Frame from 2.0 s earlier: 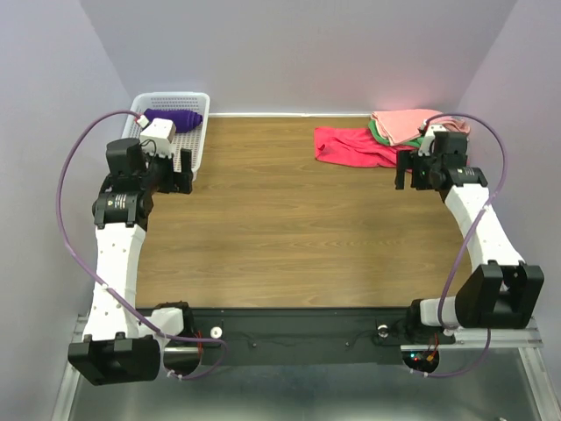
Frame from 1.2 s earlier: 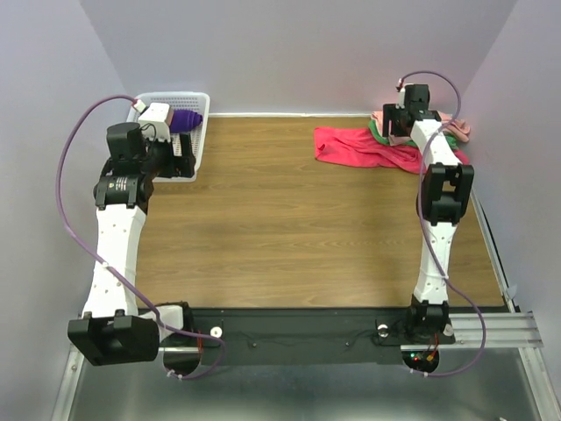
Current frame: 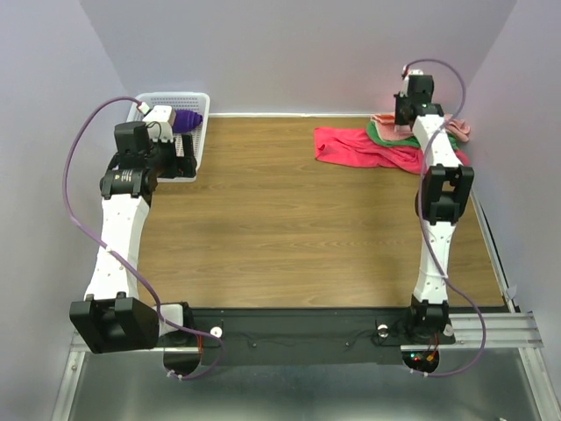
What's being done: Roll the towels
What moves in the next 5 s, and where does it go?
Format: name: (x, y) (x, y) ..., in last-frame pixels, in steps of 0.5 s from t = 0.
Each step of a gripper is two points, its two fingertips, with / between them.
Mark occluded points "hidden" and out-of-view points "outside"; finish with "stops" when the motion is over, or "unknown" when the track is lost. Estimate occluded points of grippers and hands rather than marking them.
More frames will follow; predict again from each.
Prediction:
salmon pink towel: (417, 125) (413, 103) (368, 155) (323, 207) (323, 207) (323, 207) (323, 207) (323, 206) stops
robot's left gripper: (165, 160)/(196, 162) (166, 149)/(197, 152) (176, 149)/(206, 159) (200, 165)/(224, 177) (260, 201)/(267, 212) (290, 232)/(292, 249) (292, 241)/(289, 257) (292, 249)/(292, 249) (278, 199)/(278, 199) (273, 197)/(273, 197) (271, 197)/(271, 197)
robot's right gripper: (404, 117)/(404, 117) (438, 40)/(438, 40) (368, 126)/(368, 126) (280, 221)/(291, 204) (345, 193)/(357, 190) (343, 217)/(353, 216) (351, 210)/(359, 209) (353, 210)/(361, 210) (349, 216)/(358, 212) (301, 228)/(310, 216) (282, 248)/(290, 237)

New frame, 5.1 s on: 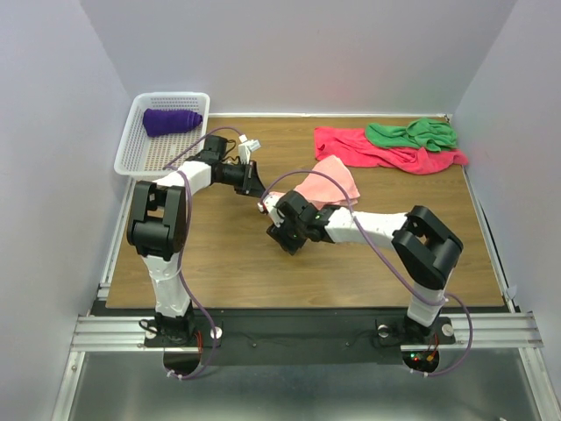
salmon pink towel: (319, 205) (319, 204) (316, 191) (311, 158) (330, 147) (327, 168) (310, 209) (311, 214) (311, 220) stops
robot's left gripper: (270, 196)/(270, 196) (270, 196)/(270, 196) (264, 167)/(264, 167) (218, 106)/(218, 106) (213, 84)/(213, 84) (211, 175)/(211, 175) (194, 241)/(194, 241) (188, 218)/(196, 231) (229, 168)/(233, 172) (230, 167)/(234, 170) (230, 170)/(236, 175)
robot's right gripper: (283, 248)/(291, 237) (284, 246)/(287, 242) (310, 188)/(310, 188) (419, 105)/(419, 105) (454, 75)/(454, 75) (429, 175)/(429, 175) (418, 237)/(418, 237) (411, 235)/(426, 210) (400, 172)/(411, 168) (402, 175)/(408, 174) (403, 177)/(411, 176)

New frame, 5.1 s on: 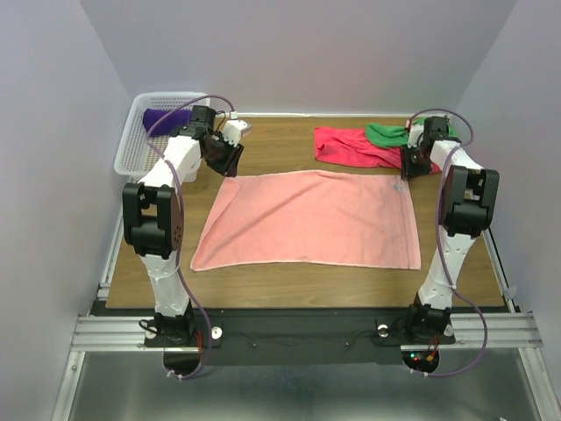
salmon pink towel: (311, 220) (311, 220) (311, 220) (311, 220) (311, 220) (311, 220) (317, 216) (325, 212) (324, 216) (323, 225) (322, 232)
robot's left gripper: (230, 170)/(237, 175) (229, 171)/(237, 176) (238, 184)/(243, 189) (240, 177)/(246, 182) (241, 181)/(246, 185) (243, 184)/(243, 184) (222, 169)/(222, 170) (225, 168)/(225, 168) (209, 162)/(209, 162) (208, 201)/(208, 201) (202, 228)/(202, 229)
robot's right gripper: (402, 177)/(410, 176) (404, 176)/(404, 176) (408, 176)/(408, 176) (408, 176)/(408, 176) (408, 176)/(408, 176) (408, 176)/(408, 176) (423, 169)/(423, 169) (431, 164)/(431, 164) (434, 159)/(434, 159) (438, 180)/(438, 180) (439, 200)/(439, 200)

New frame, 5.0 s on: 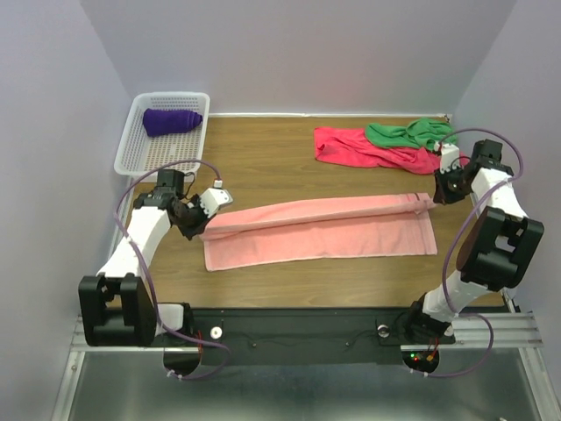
robot's left gripper: (202, 230)/(202, 230) (206, 228)/(206, 228) (208, 245)/(208, 245) (205, 233)/(205, 233) (201, 249)/(201, 249) (204, 256)/(204, 256) (204, 244)/(204, 244) (203, 257)/(203, 258) (207, 253)/(206, 267) (213, 229)/(216, 238) (223, 228)/(225, 233)
robot's right gripper: (438, 200)/(438, 200) (437, 206)/(437, 206) (437, 214)/(437, 214) (443, 205)/(443, 205) (442, 214)/(442, 214) (438, 225)/(438, 225) (445, 214)/(445, 214) (443, 220)/(443, 220) (437, 232)/(451, 222) (434, 204)/(444, 198) (415, 226)/(419, 223)

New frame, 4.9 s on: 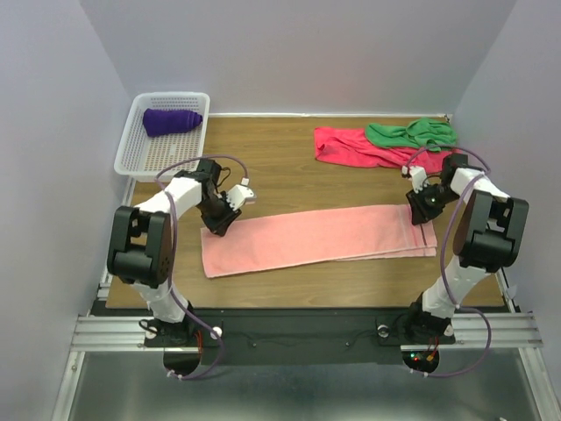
salmon pink towel: (319, 239) (322, 229) (324, 227) (325, 227) (325, 228) (322, 218) (322, 218) (317, 217) (296, 208) (282, 200) (282, 200)
robot's left gripper: (221, 230)/(224, 235) (235, 189)/(239, 193) (231, 160)/(242, 167) (239, 195)/(247, 197) (243, 195)/(251, 197) (247, 151)/(258, 154) (244, 157)/(255, 159) (264, 188)/(271, 189) (238, 157)/(246, 158) (240, 141)/(252, 143) (243, 167)/(252, 169)
robot's right gripper: (413, 224)/(417, 221) (419, 241)/(422, 237) (418, 195)/(426, 188) (408, 218)/(414, 215) (408, 236)/(412, 233) (388, 246)/(391, 241) (392, 208)/(397, 204) (386, 235)/(389, 232) (365, 251)/(368, 247) (349, 238)/(351, 234) (333, 224)/(335, 220)

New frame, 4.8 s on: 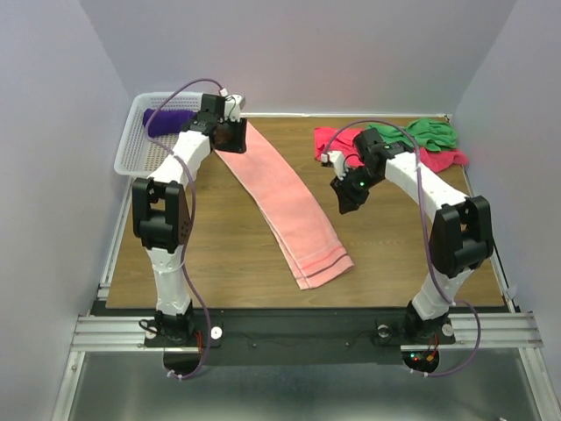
robot's left gripper: (236, 148)/(247, 150) (256, 182)/(261, 196) (300, 262)/(296, 268) (311, 279)/(306, 283) (313, 284)/(306, 289) (317, 282)/(312, 286) (315, 283)/(315, 283) (311, 282)/(311, 282) (302, 285)/(302, 285) stops
robot's right gripper: (340, 213)/(342, 209) (334, 229)/(340, 222) (367, 228)/(375, 224) (371, 226)/(380, 223) (374, 225)/(382, 222) (376, 225)/(384, 223) (378, 226)/(386, 223) (378, 229)/(386, 227) (374, 231)/(383, 229) (351, 244)/(356, 244) (339, 259)/(345, 260)

